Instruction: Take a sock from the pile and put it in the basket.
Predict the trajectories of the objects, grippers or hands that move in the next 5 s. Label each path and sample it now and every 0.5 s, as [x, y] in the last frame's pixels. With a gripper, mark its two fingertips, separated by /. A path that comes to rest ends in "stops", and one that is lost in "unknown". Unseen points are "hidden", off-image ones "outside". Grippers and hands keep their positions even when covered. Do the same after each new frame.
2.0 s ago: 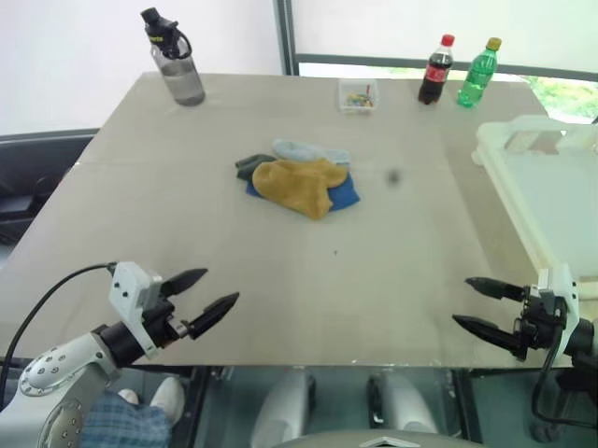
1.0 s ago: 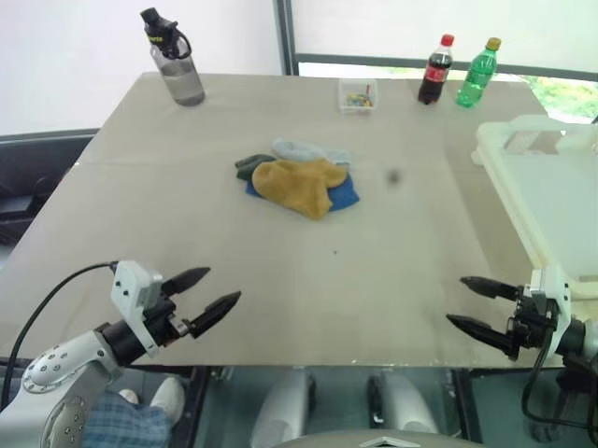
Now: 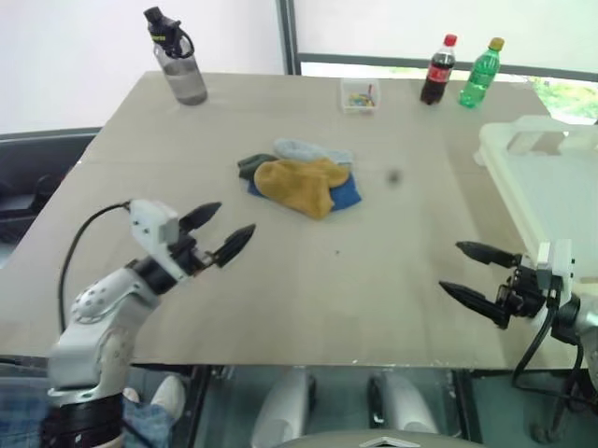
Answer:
mustard yellow sock: [292, 189] [283, 189] [283, 189] [277, 189] [271, 189] [271, 189] [273, 189] [311, 234] [343, 250] [366, 259] [367, 260]
mustard yellow sock: [305, 175] [297, 175] [297, 175] [291, 175] stops
dark green sock: [261, 169] [251, 170] [251, 170] [245, 171] [239, 172] [239, 172] [239, 172] [239, 172] [239, 172] [239, 172] [244, 171]
blue sock: [282, 191] [273, 192] [273, 192] [266, 193] stops
left gripper: [221, 203]/[255, 225] [209, 225]/[236, 245] [182, 234]/[209, 259] [175, 242]/[200, 272] [175, 243]/[200, 272] [174, 245]/[200, 274] [174, 245]/[200, 274] [178, 245]/[203, 273] [180, 243]/[204, 272] stops
right gripper: [455, 244]/[439, 282] [390, 232]/[371, 266] [322, 221]/[299, 245] [323, 197]/[306, 214] [312, 198]/[293, 217] [308, 191]/[299, 205] [307, 203]/[304, 207] [353, 246]/[349, 249] [387, 256]/[383, 259] [412, 257]/[408, 259] [418, 259]/[404, 271]

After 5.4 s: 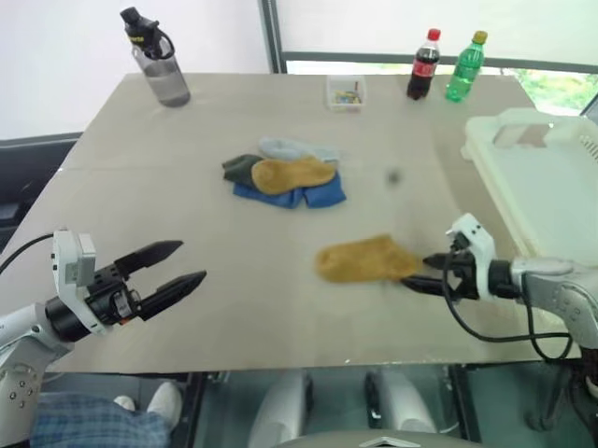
dark green sock: [248, 170] [252, 168] [251, 167] [251, 164] [253, 163] [254, 165] [256, 166] [255, 172] [255, 180] [252, 188] [254, 188]
left gripper: [183, 242]/[206, 272] [221, 211]/[250, 231] [258, 180]/[288, 192] [252, 165]/[282, 168] [256, 177]/[281, 179] [262, 175]/[269, 175] [261, 175]/[285, 176] [261, 175]/[283, 178] [261, 175]/[277, 181] [260, 179]/[270, 187] [264, 183]/[272, 188]
right gripper: [422, 260]/[400, 280] [420, 218]/[397, 253] [418, 205]/[395, 244] [420, 206]/[395, 244] [419, 206]/[394, 245] [420, 211]/[394, 249] [420, 211]/[394, 249] [421, 210]/[395, 248] stops

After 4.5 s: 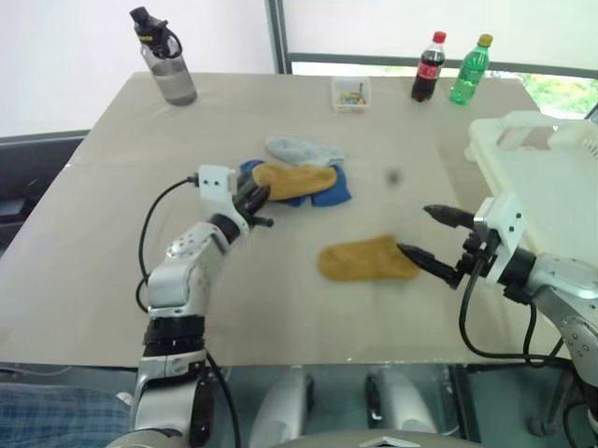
mustard yellow sock: [293, 181] [296, 184] [298, 187] [294, 223] [284, 265] [283, 265] [282, 265] [275, 267] [274, 267] [276, 267] [279, 268]
left gripper: [260, 179]/[270, 187] [264, 183]/[272, 188] [267, 188]/[274, 189] [263, 225]/[268, 225] [243, 267]/[248, 267] [235, 257]/[255, 260] [233, 259]/[258, 263] [231, 260]/[257, 266] [230, 260]/[259, 270] [234, 259]/[264, 267] [258, 268]/[265, 269]
right gripper: [423, 207]/[396, 245] [424, 207]/[397, 244] [425, 207]/[398, 244] [424, 209]/[398, 245] [423, 211]/[398, 247] [368, 225]/[346, 257] [340, 235]/[319, 260] [319, 254]/[314, 258] stops

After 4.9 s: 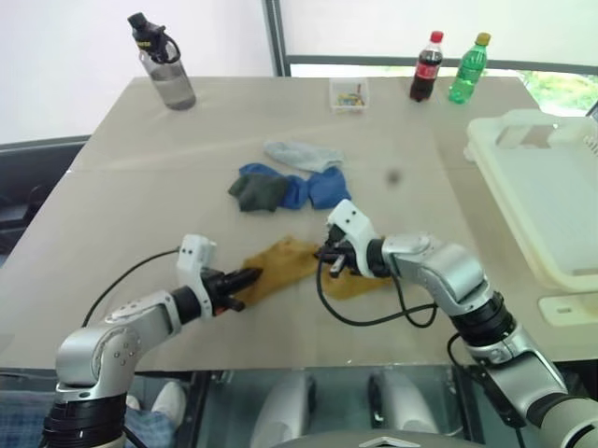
mustard yellow sock: [278, 269] [284, 265] [306, 255] [337, 261] [367, 267] stops
left gripper: [256, 269]/[263, 270] [268, 266]/[273, 267] [278, 261]/[282, 263] [309, 263]/[313, 265] [340, 265]/[344, 267] [344, 264]/[348, 266] stops
right gripper: [318, 252]/[313, 255] [320, 245]/[315, 248] [363, 229]/[360, 232] [389, 239]/[385, 243] [414, 250]/[409, 253] [417, 253]/[413, 256] [424, 253]/[413, 259] [437, 225]/[409, 245] [401, 235]/[377, 253] [400, 232]/[375, 258] [394, 240]/[385, 250]

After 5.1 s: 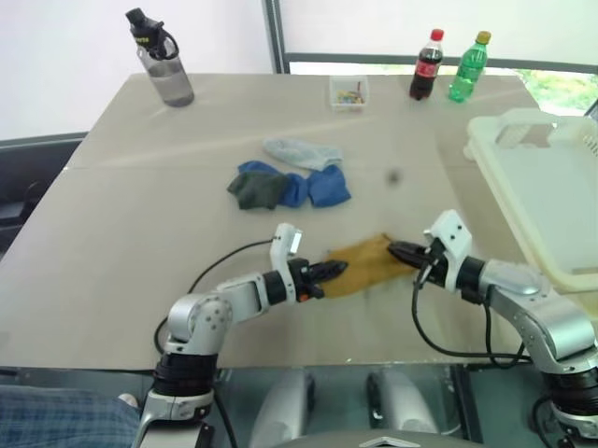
left gripper: [344, 262]/[348, 264] [331, 262]/[348, 267] [316, 261]/[334, 268] [338, 262]/[350, 267] [361, 263]/[365, 266] [359, 281]/[364, 284] [357, 294]/[362, 296] [356, 302]/[361, 305] [357, 302]/[363, 305] [359, 307]/[364, 310] [359, 296]/[365, 298]
right gripper: [392, 243]/[387, 248] [389, 255]/[384, 259] [388, 256]/[383, 260] stops

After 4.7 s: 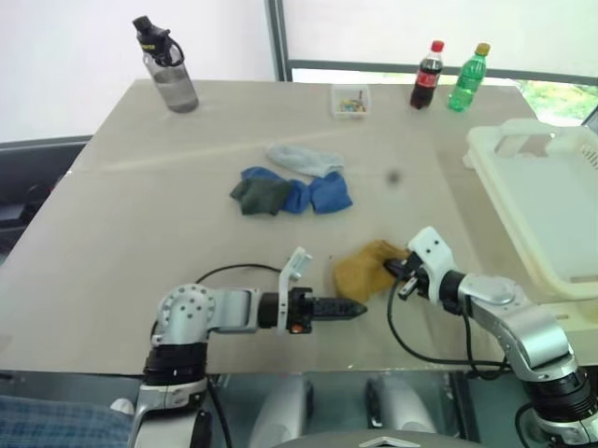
mustard yellow sock: [371, 272] [373, 268] [376, 265] [381, 265] [384, 265] [385, 265] [388, 264] [388, 262] stops
mustard yellow sock: [371, 270] [373, 267] [376, 264] [381, 263] [384, 263] [385, 263] [388, 262] [388, 260] stops
left gripper: [362, 307]/[367, 310] [358, 288]/[363, 290] [354, 269]/[359, 269] [365, 261]/[371, 260] [383, 259]/[388, 257] [390, 257]/[395, 255] [392, 254]/[396, 252] [388, 249]/[393, 247] [382, 247]/[387, 245] [376, 249]/[380, 247] [349, 256]/[353, 255]
right gripper: [387, 260]/[383, 264] [386, 260]/[383, 263] [386, 259]/[382, 263] [386, 259]/[382, 263] [387, 259]/[383, 263] [395, 255]/[391, 259] [406, 245]/[397, 251] [409, 245]/[389, 256] [406, 246]/[382, 259] [398, 246]/[380, 256] [392, 249]/[381, 256]

